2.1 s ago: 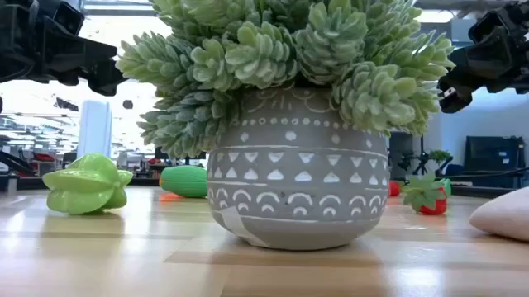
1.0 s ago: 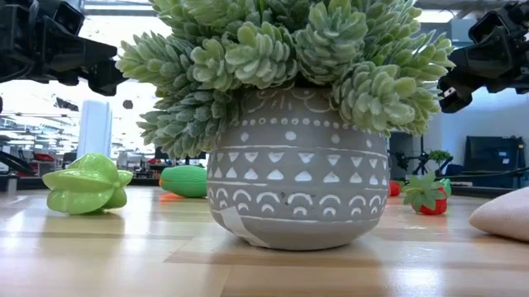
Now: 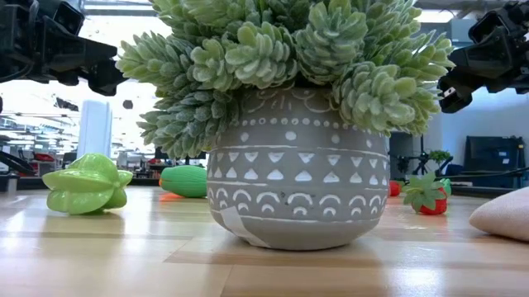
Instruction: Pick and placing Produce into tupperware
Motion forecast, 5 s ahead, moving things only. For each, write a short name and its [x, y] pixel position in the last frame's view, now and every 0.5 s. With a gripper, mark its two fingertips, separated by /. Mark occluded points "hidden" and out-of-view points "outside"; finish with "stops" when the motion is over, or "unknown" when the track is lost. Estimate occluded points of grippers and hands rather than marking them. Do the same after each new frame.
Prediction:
robot's left gripper: [140, 69]/[116, 55] [140, 71]/[116, 53] [141, 81]/[127, 47] [144, 92]/[144, 57] [142, 96]/[145, 63] [140, 97]/[145, 67] [143, 94]/[146, 63] [146, 101]/[144, 72] [145, 100]/[145, 77] [146, 100]/[147, 78] [146, 101]/[149, 80]
robot's right gripper: [428, 61]/[423, 66] [428, 61]/[423, 66] [428, 61]/[423, 66] [428, 28]/[423, 35] [422, 23]/[418, 31] [409, 43]/[407, 50] [406, 57]/[405, 64] [404, 74]/[404, 80] [403, 76]/[403, 82] [406, 59]/[404, 68] outside/[418, 6]

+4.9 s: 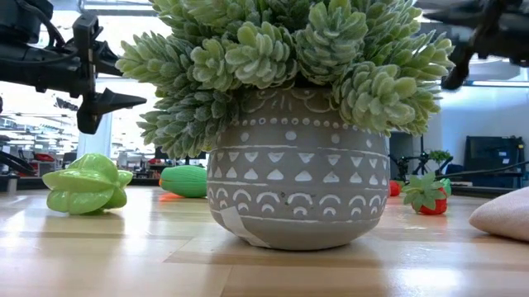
robot's right gripper: [417, 14]/[411, 28] outside outside [407, 83]/[403, 87] [410, 122]/[408, 122] [433, 147]/[419, 148] [439, 164]/[414, 163] [439, 186]/[412, 182] [445, 194]/[421, 190] [432, 193]/[413, 189] [435, 193]/[421, 190]

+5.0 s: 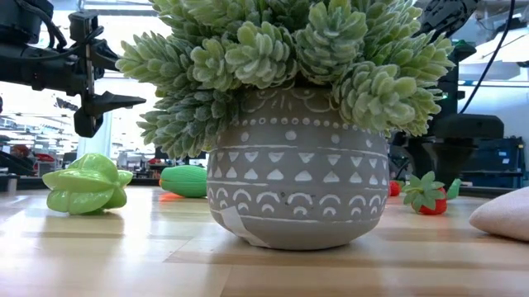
green toy pea pod: [434, 189] [432, 190] [433, 190] [420, 170] [399, 141] hidden hidden hidden hidden hidden hidden
robot's right gripper: [434, 193]/[421, 190] [430, 192]/[420, 190] [431, 192]/[422, 191] [439, 189]/[430, 191] [388, 135]/[385, 140] [339, 66]/[339, 75] [309, 82]/[312, 89] [285, 111]/[290, 117] [283, 133]/[289, 137] [286, 139]/[292, 142] [284, 138]/[291, 142]

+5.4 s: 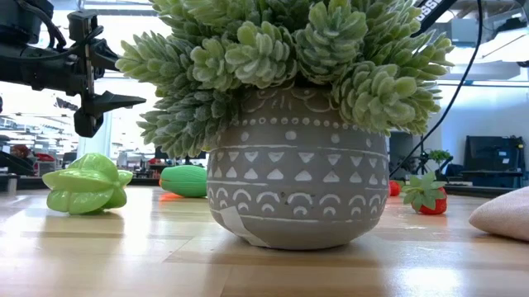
robot's left gripper: [145, 101]/[147, 77] [145, 101]/[146, 77] [145, 100]/[146, 78] [146, 100]/[147, 78] [138, 99]/[132, 74] [166, 88]/[159, 77] [191, 129]/[184, 128] [203, 150]/[193, 152] [205, 151]/[197, 155] [209, 149]/[204, 151] [190, 193]/[179, 197]
robot's right gripper: [285, 140]/[293, 144] [288, 138]/[295, 143] [305, 98]/[310, 105] [346, 68]/[346, 79] [357, 65]/[357, 76] [355, 65]/[356, 76] [363, 56]/[363, 69] [368, 51]/[367, 64] [368, 50]/[368, 62] [366, 51]/[366, 62] [363, 53]/[364, 63]

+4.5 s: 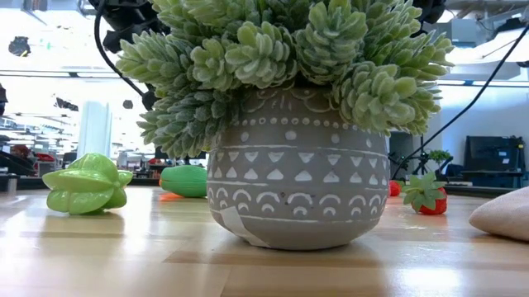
robot's left gripper: [209, 149]/[204, 151] [190, 193]/[179, 197] [194, 196]/[184, 199] [196, 195]/[188, 197] [197, 191]/[190, 193] [222, 141]/[220, 137] [241, 105]/[245, 99] [247, 91]/[254, 84] [261, 104]/[269, 96] [282, 137]/[292, 131] [288, 157]/[299, 151]

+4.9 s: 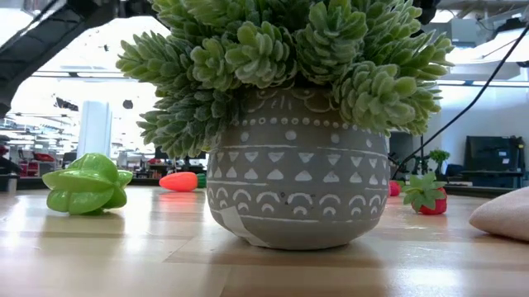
robot's left gripper: [287, 154]/[299, 148] [286, 158]/[297, 153] [285, 158]/[297, 153] [285, 159]/[298, 153] [277, 142]/[286, 130] [240, 128]/[247, 110] [226, 116]/[230, 95] [217, 71]/[217, 51] [177, 30]/[178, 15] [129, 73]/[137, 53] [142, 85]/[150, 62]
robot's right gripper: [357, 52]/[359, 61] [359, 61]/[361, 70] [359, 61]/[361, 70] [359, 61]/[361, 70] [395, 91]/[396, 95] [426, 100]/[429, 96] [436, 99]/[441, 97] [445, 114]/[452, 113] [434, 106]/[441, 108] [438, 108]/[444, 115] [441, 114]/[449, 122]

